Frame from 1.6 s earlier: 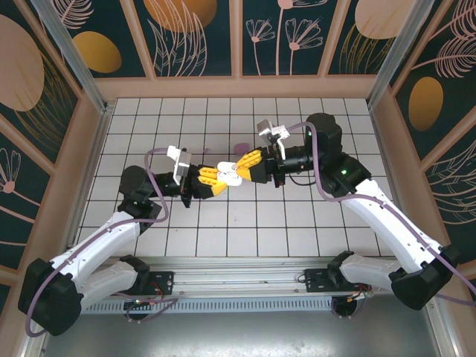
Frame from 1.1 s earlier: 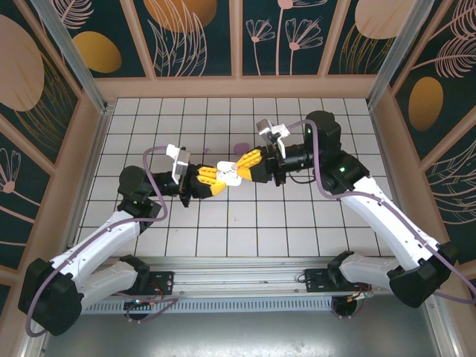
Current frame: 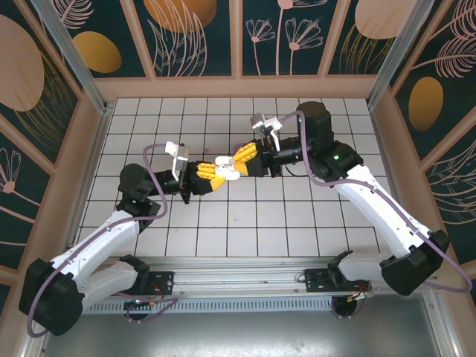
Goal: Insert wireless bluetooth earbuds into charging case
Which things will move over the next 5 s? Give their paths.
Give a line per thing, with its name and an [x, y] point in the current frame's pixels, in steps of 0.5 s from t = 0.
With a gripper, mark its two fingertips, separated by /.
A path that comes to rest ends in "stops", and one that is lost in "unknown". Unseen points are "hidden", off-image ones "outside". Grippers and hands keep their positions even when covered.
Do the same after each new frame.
white earbud: [232, 164] [232, 166] [231, 168] [232, 171] [232, 175] [234, 175] [232, 171] stops
robot's right gripper: [234, 165]/[233, 160] [237, 169]/[235, 164] [235, 169]/[233, 164] [232, 171]/[231, 165] [229, 172]/[228, 162] [228, 161]/[231, 149] [236, 154]/[241, 143] [230, 158]/[236, 149] [233, 154]/[239, 146] [228, 162]/[234, 154] [229, 164]/[232, 158]

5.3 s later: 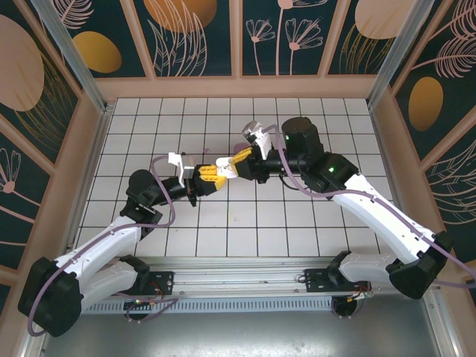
robot's right gripper: [231, 163]/[233, 158] [235, 164]/[236, 161] [230, 163]/[232, 160] [227, 162]/[232, 156] [237, 165]/[240, 161] [235, 168]/[236, 167] [233, 169]/[234, 167] [231, 166]/[232, 164] [232, 161]/[234, 159] [233, 158]/[234, 157] [238, 148]/[246, 142]

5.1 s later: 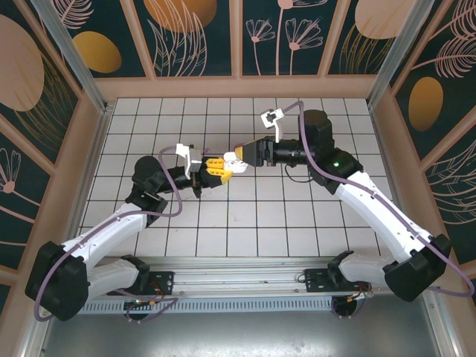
white earbud charging case: [235, 163] [236, 163] [232, 157] [220, 154] [203, 155] [186, 157] stops
robot's left gripper: [231, 166]/[231, 169] [232, 166]/[232, 169] [232, 162]/[233, 164] [195, 143]/[196, 143] [183, 155]/[184, 154] [180, 162]/[184, 158] [165, 158]/[176, 152] [163, 163]/[175, 158] [164, 162]/[174, 157] [172, 157]/[182, 155] [218, 159]/[228, 170]
robot's right gripper: [236, 151]/[243, 145] [236, 157]/[239, 152] [249, 162]/[252, 152] [254, 153]/[268, 151] [252, 155]/[267, 156] [238, 144]/[257, 145] [227, 144]/[247, 143] [229, 148]/[250, 145] [232, 150]/[246, 147] [236, 153]/[248, 151] [246, 143]/[259, 144]

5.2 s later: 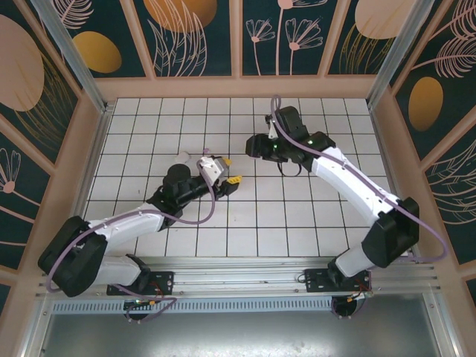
purple earbud charging case: hidden hidden hidden [249, 158] [248, 158] [243, 151] [239, 146] [239, 146] [236, 145] [232, 145] [232, 145]
robot's left gripper: [231, 162]/[241, 175] [244, 151]/[253, 164] [246, 154]/[253, 163] [248, 155]/[254, 163] [246, 154]/[251, 161] [234, 147]/[239, 153] [236, 145]/[240, 151] [231, 138]/[242, 152] [222, 141]/[233, 156] [229, 144]/[235, 158] [228, 143]/[233, 154]
robot's right gripper: [248, 147]/[261, 149] [245, 153]/[257, 155] [244, 153]/[257, 154] [243, 154]/[255, 156] [247, 146]/[262, 148] [253, 139]/[264, 145] [242, 140]/[246, 145] [240, 144]/[241, 146] [241, 140]/[243, 143] [237, 141]/[238, 144] [237, 141]/[238, 144]

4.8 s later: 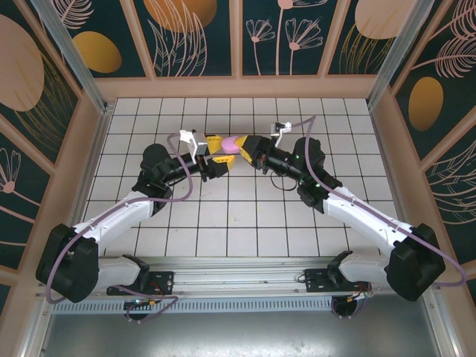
purple earbud charging case: [233, 145] [231, 146] [231, 146] [231, 147] [228, 150] [231, 153] [230, 153] [230, 156] stops
robot's left gripper: [227, 141]/[234, 155] [228, 142]/[234, 154] [229, 141]/[234, 153] [229, 144]/[233, 152] [226, 148]/[229, 156] [228, 151]/[230, 158] [228, 152]/[230, 159] [228, 156]/[229, 164] stops
robot's right gripper: [237, 141]/[238, 144] [236, 142]/[237, 145] [236, 142]/[237, 145] [237, 139]/[239, 146] [247, 155]/[257, 142] [234, 165]/[245, 153] [233, 161]/[244, 151] [237, 150]/[248, 143] [233, 165]/[240, 151] [231, 165]/[236, 155] [232, 160]/[236, 153]

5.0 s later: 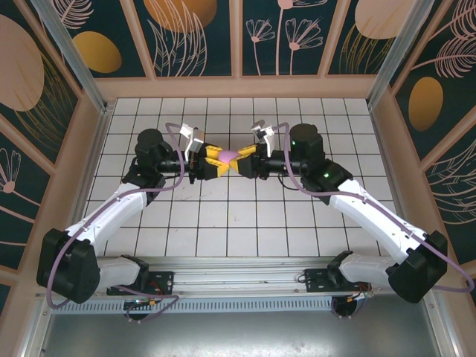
purple earbud charging case: [229, 158] [231, 157] [230, 158] [230, 159] [230, 159] [228, 157] [227, 157] [227, 159] [228, 161] [229, 164] [207, 151]
robot's left gripper: [229, 157]/[229, 164] [229, 159]/[230, 166] [229, 159]/[230, 166] [229, 158]/[230, 165] [229, 158]/[229, 165] [226, 160]/[227, 167] [226, 159]/[227, 166] [226, 159]/[227, 166] [225, 162]/[227, 168] [227, 162]/[228, 167] [204, 151]/[207, 154]
robot's right gripper: [232, 160]/[236, 153] [238, 145]/[246, 139] [239, 144]/[249, 137] [237, 154]/[247, 144] [231, 163]/[242, 150] [233, 149]/[246, 139] [232, 151]/[244, 142] [234, 151]/[245, 141] [231, 147]/[244, 139] [231, 148]/[243, 142] [232, 136]/[245, 134]

